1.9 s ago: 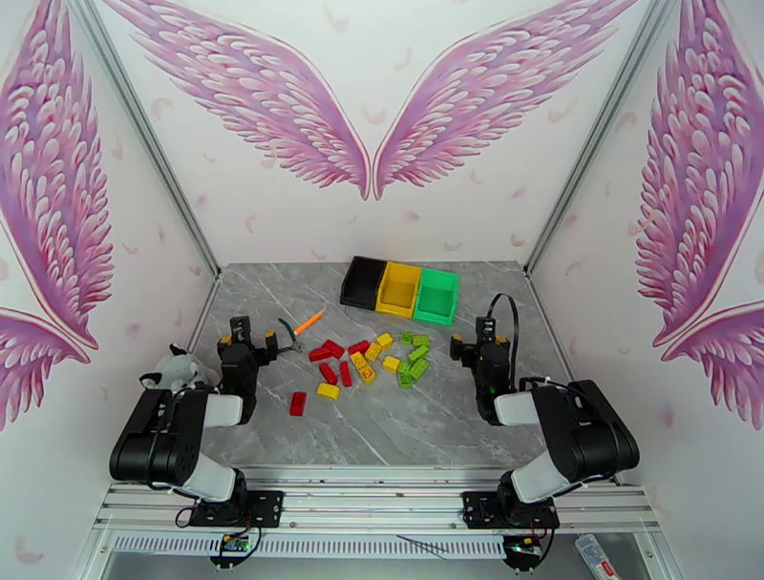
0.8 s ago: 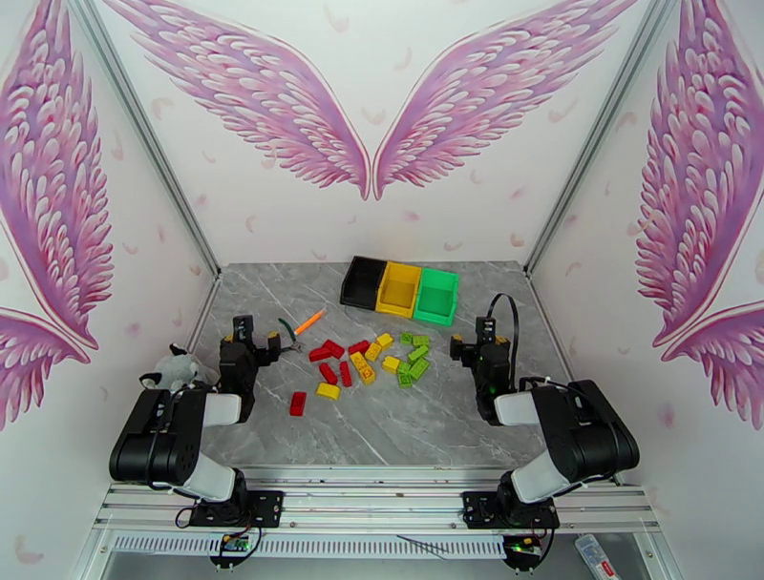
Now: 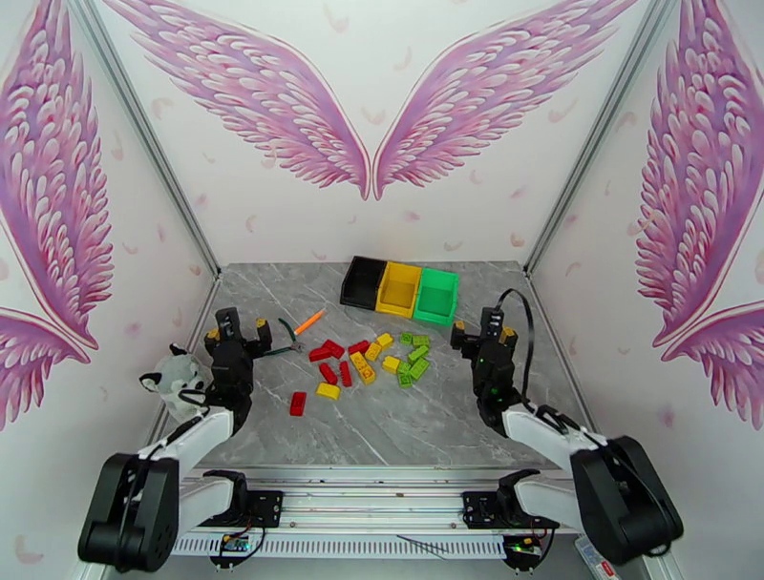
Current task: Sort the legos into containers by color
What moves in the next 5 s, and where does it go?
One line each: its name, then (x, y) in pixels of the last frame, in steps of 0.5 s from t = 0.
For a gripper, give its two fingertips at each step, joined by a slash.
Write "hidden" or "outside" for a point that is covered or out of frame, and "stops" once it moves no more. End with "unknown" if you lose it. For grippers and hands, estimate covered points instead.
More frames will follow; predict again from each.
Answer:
yellow lego brick: (366, 375) (366, 375) (366, 375) (366, 375) hidden hidden hidden hidden (437, 296) hidden (436, 289)
left gripper: (212, 334)/(261, 321) (240, 326)/(288, 313) (284, 340)/(325, 331) (264, 338)/(304, 328) (270, 340)/(311, 331) (277, 343)/(317, 334) (303, 344)/(344, 341) (346, 352)/(387, 360) (344, 352)/(384, 359) (319, 341)/(361, 342) (299, 339)/(340, 334)
right gripper: (460, 323)/(510, 332) (440, 328)/(489, 334) (375, 351)/(413, 339) (359, 374)/(384, 357) (361, 376)/(380, 362) (362, 378)/(375, 368) (399, 343)/(412, 337) (424, 294)/(438, 290) (427, 292)/(451, 290) (393, 308)/(427, 301) (375, 351)/(402, 340)

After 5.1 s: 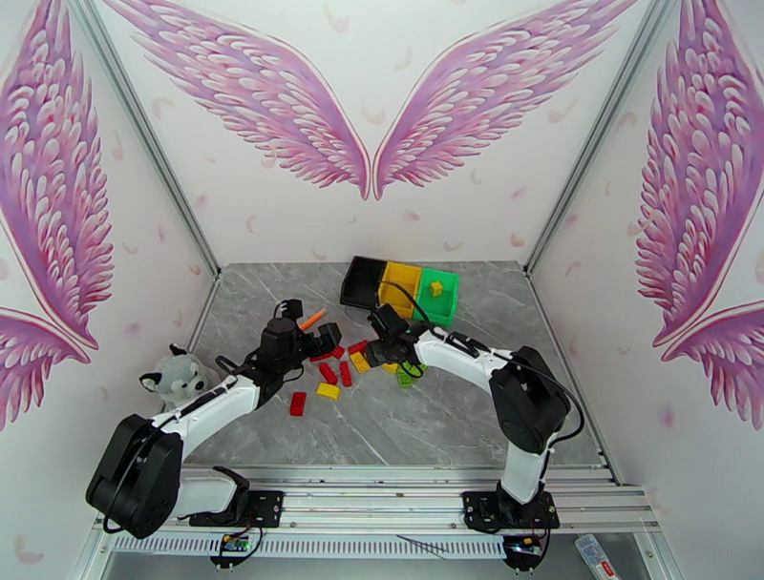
yellow lego brick: (392, 364) (392, 365) (389, 370) (386, 374) (389, 374) hidden (437, 291) hidden hidden (432, 297) (432, 297)
left gripper: (295, 339)/(335, 332) (295, 339)/(335, 332) (295, 339)/(335, 332) (296, 339)/(336, 332) (306, 342)/(347, 338) (346, 349)/(386, 358) (365, 354)/(402, 371) (341, 347)/(381, 357) (306, 349)/(344, 349) (267, 353)/(303, 341) (260, 352)/(296, 339)
right gripper: (371, 359)/(398, 347) (371, 364)/(396, 352) (371, 369)/(396, 357) (376, 379)/(394, 367) (388, 366)/(402, 358) (424, 315)/(438, 311) (427, 288)/(443, 285) (405, 295)/(434, 292) (372, 336)/(398, 325) (335, 385)/(356, 364) (329, 393)/(348, 371)

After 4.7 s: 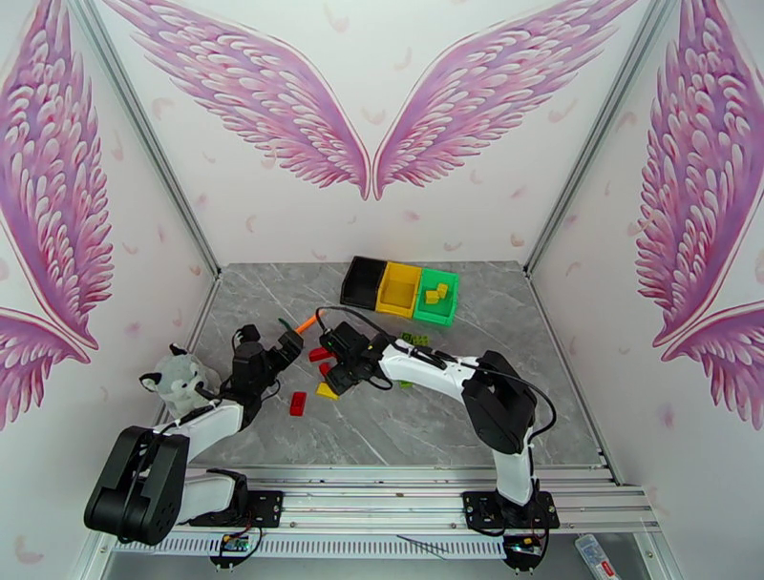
long yellow lego brick: (328, 390) hidden hidden hidden hidden hidden hidden hidden hidden hidden (431, 309)
left gripper: (261, 352)/(297, 339) (259, 352)/(294, 338) (256, 351)/(292, 338) (254, 351)/(290, 338) (254, 351)/(290, 338) (271, 348)/(308, 337) (327, 348)/(366, 351) (361, 353)/(400, 367) (334, 346)/(374, 352) (310, 342)/(349, 340) (292, 342)/(330, 335)
right gripper: (332, 389)/(351, 368) (327, 395)/(345, 373) (322, 401)/(340, 378) (322, 403)/(336, 383) (326, 401)/(334, 388) (353, 380)/(362, 369) (403, 323)/(415, 316) (417, 294)/(434, 289) (385, 308)/(413, 301) (364, 330)/(394, 320) (357, 360)/(381, 349)

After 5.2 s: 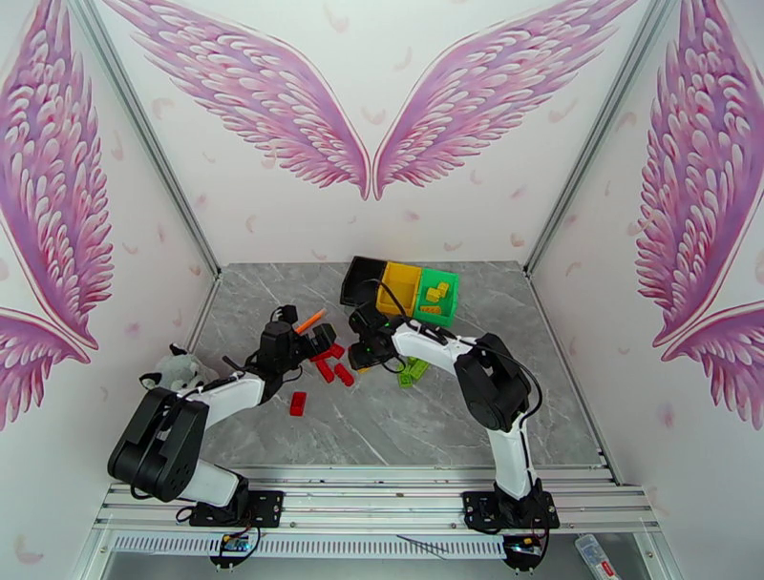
yellow lego brick: (359, 363) hidden hidden hidden hidden hidden hidden hidden (434, 290) stops
left gripper: (291, 341)/(330, 334) (291, 341)/(330, 334) (296, 343)/(335, 337) (319, 346)/(359, 347) (352, 350)/(391, 362) (361, 353)/(397, 369) (346, 349)/(385, 358) (331, 345)/(371, 350) (315, 343)/(354, 344) stops
right gripper: (353, 364)/(376, 353) (353, 365)/(370, 357) (355, 365)/(369, 358) (382, 347)/(395, 341) (419, 306)/(435, 305) (418, 287)/(437, 288) (399, 302)/(423, 302) (381, 323)/(407, 320) (365, 351)/(388, 344) (357, 359)/(381, 349) (357, 357)/(375, 350)

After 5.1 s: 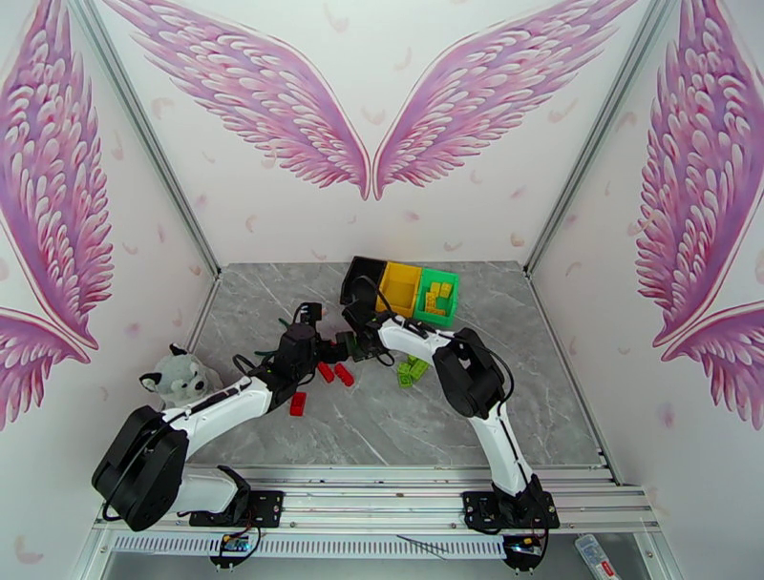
left gripper: (310, 342)/(350, 342) (332, 345)/(370, 352) (353, 348)/(390, 362) (369, 353)/(405, 371) (365, 354)/(401, 372) (346, 347)/(384, 357) (320, 344)/(359, 345) (314, 341)/(353, 341) (315, 342)/(355, 342) (328, 345)/(367, 350) (355, 350)/(391, 364)
right gripper: (357, 357)/(374, 350) (382, 343)/(398, 338) (408, 329)/(422, 326) (419, 305)/(435, 303) (425, 289)/(448, 289) (415, 295)/(442, 295) (377, 317)/(402, 311) (371, 334)/(395, 328) (373, 337)/(392, 331) (386, 325)/(402, 321) (415, 295)/(430, 294)

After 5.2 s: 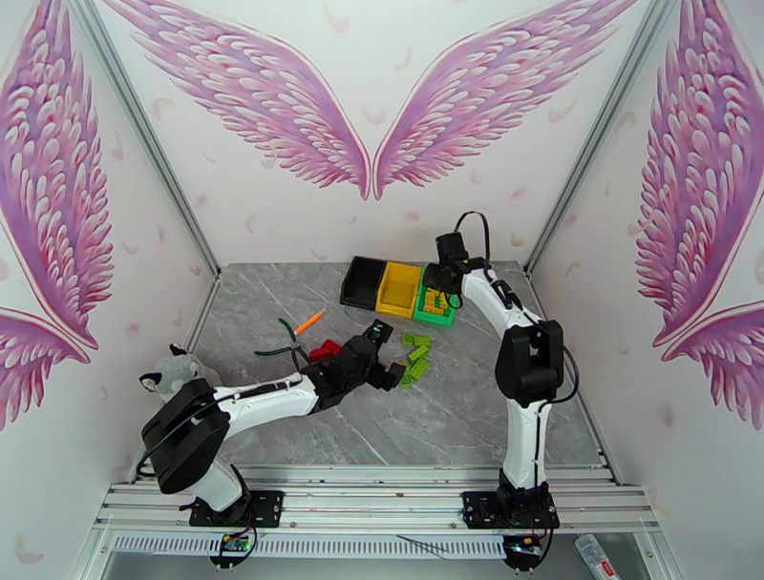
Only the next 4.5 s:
green lego brick: (405, 379) hidden hidden hidden hidden hidden hidden hidden hidden (402, 292)
left gripper: (365, 352)/(401, 370) (382, 356)/(414, 374) (392, 365)/(418, 382) (394, 371)/(418, 391) (396, 375)/(416, 390) (398, 376)/(411, 385) (385, 328)/(399, 335) (388, 293)/(402, 297) (380, 311)/(401, 317) (370, 340)/(398, 350)
right gripper: (426, 283)/(442, 283) (430, 299)/(461, 303) (437, 324)/(473, 331) (438, 338)/(476, 345) (437, 338)/(475, 345) (435, 339)/(473, 346) (429, 340)/(465, 347) stops

